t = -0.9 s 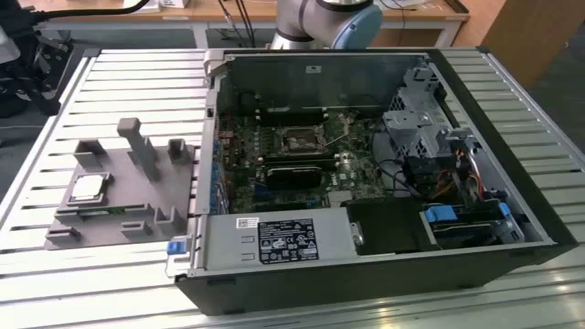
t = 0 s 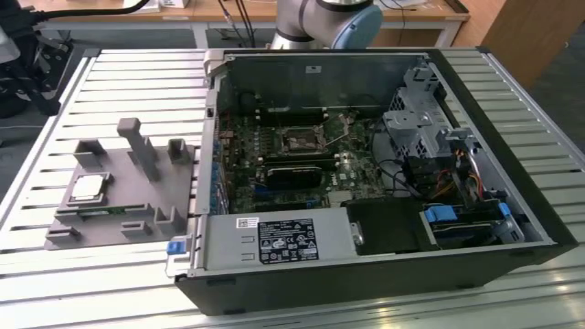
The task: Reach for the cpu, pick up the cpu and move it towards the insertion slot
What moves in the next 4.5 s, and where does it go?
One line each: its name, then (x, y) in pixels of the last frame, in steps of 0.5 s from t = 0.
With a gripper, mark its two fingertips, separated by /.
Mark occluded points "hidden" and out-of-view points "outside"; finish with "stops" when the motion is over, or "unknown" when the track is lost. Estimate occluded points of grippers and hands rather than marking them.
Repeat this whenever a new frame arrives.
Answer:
black robot gripper: (53, 111)/(44, 92) (47, 111)/(39, 94) (40, 112)/(35, 97) (32, 113)/(33, 101) (24, 116)/(36, 107) (16, 120)/(43, 115) (10, 126)/(55, 123) (13, 131)/(60, 128) (16, 135)/(64, 132) (21, 139)/(67, 136)

